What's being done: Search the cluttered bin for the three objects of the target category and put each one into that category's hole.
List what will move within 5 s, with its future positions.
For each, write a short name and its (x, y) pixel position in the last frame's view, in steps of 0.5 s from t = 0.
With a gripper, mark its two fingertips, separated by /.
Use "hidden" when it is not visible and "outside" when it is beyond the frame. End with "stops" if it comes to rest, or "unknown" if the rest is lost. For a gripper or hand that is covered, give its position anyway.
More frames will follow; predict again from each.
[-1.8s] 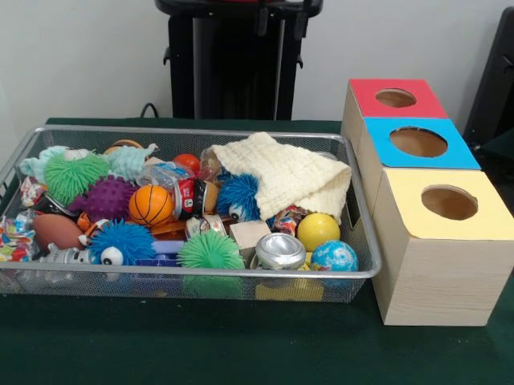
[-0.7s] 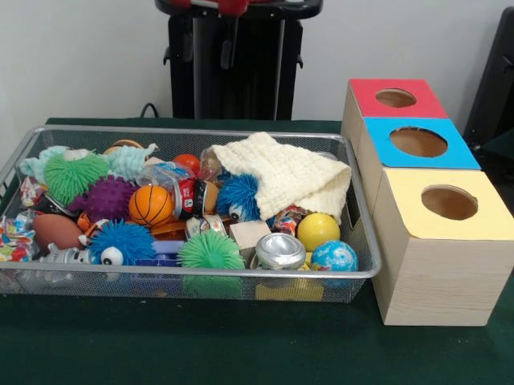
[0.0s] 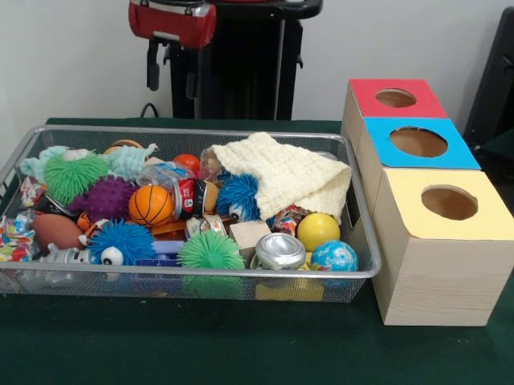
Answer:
gripper: (181, 95)/(153, 89) (179, 107)/(151, 101) (182, 118)/(152, 113) (172, 142)/(140, 136) (165, 168)/(132, 162) (162, 190)/(130, 185) (149, 190)/(117, 184) (148, 164)/(117, 158) (154, 161)/(126, 156) (161, 179)/(134, 175) (167, 187)/(140, 184)

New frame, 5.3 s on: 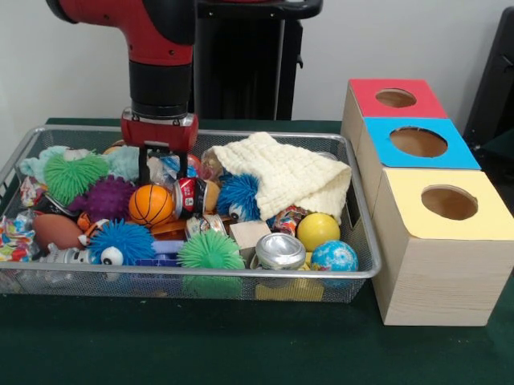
crushed clear plastic bottle: (169, 172) (172, 174) (178, 176) (177, 175) (174, 158) (167, 138) (187, 125) (232, 107) (243, 90) (243, 82) (270, 82)
small orange basketball: (151, 205) (146, 207) (139, 207) (143, 208) stops
gripper: (173, 192)/(146, 190) (174, 194)/(158, 193) (178, 195)/(170, 194) (174, 192)/(166, 191) (170, 172)/(162, 171) (161, 152)/(152, 151) (187, 137)/(177, 136) (231, 116)/(222, 115) (235, 99)/(226, 97) (238, 91)/(230, 89) (267, 92)/(259, 90)

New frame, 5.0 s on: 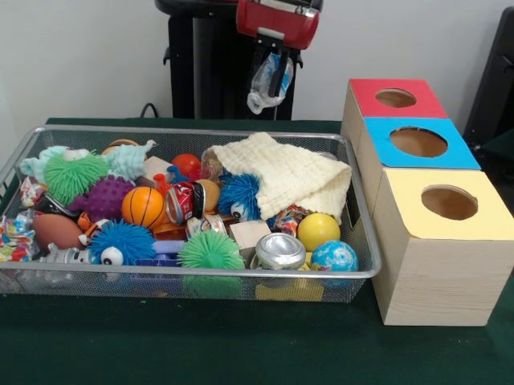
crushed clear plastic bottle: (270, 82) (300, 80) (325, 75) (347, 76) (381, 76) (382, 83) (386, 88) (400, 91) (409, 97) (410, 99) (414, 105)
gripper: (260, 92)/(252, 89) (291, 90)/(283, 87) (314, 86)/(306, 83) (339, 84)/(331, 81) (373, 85)/(365, 83) (370, 93)/(363, 91) (373, 95)/(366, 93) (391, 99)/(383, 96) (399, 108)/(391, 105) (399, 108)/(391, 106) (403, 115)/(395, 112)

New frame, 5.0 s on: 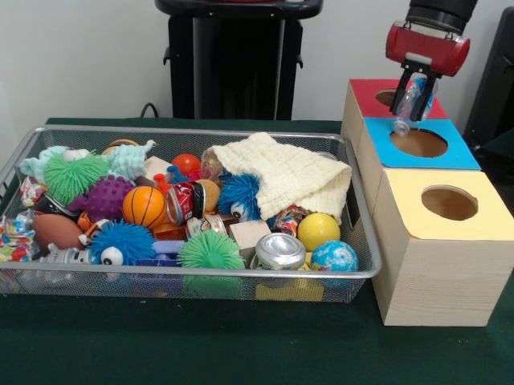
crushed clear plastic bottle: (414, 105) (429, 116) (430, 122) (425, 128) (425, 129) (425, 129) (426, 130) stops
gripper: (404, 115)/(396, 113) (418, 128)/(409, 125) (418, 134)/(410, 131) (413, 142)/(404, 139) (413, 142)/(404, 140) (413, 143)/(405, 140) (434, 151)/(405, 144) stops

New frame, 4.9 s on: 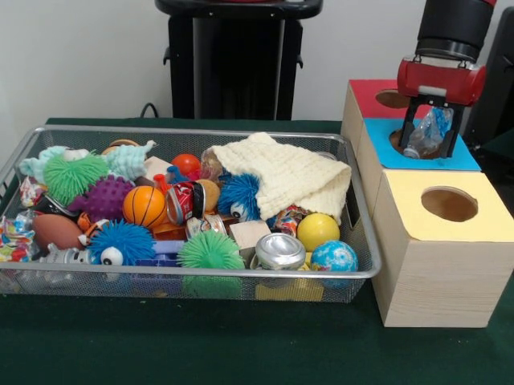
crushed clear plastic bottle: (429, 132) (428, 132) (428, 132) (427, 128) (415, 131) hidden hidden hidden hidden hidden hidden
gripper: (433, 153)/(403, 146) (432, 152)/(402, 145) (424, 150)/(394, 144) (411, 147)/(383, 140) (406, 144)/(378, 137) (407, 145)/(379, 138) (407, 145)/(379, 138) (371, 138)/(343, 130) (291, 131)/(267, 121) (278, 139)/(252, 130) (277, 146)/(251, 138)

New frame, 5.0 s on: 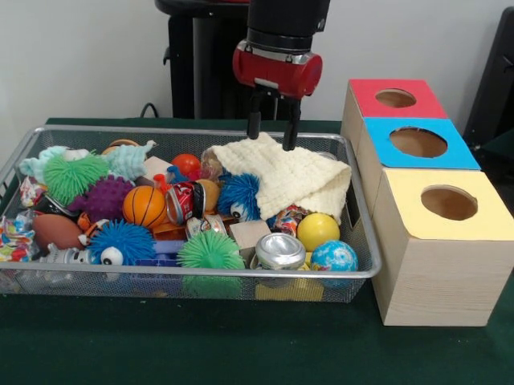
gripper: (277, 146)/(251, 138) (241, 153)/(215, 145) (202, 152)/(177, 144) (197, 152)/(169, 145) (195, 148)/(166, 141) (166, 140)/(136, 134) (37, 100)/(12, 95) outside (11, 113)/outside (49, 134)/(21, 131) (53, 142)/(26, 141)

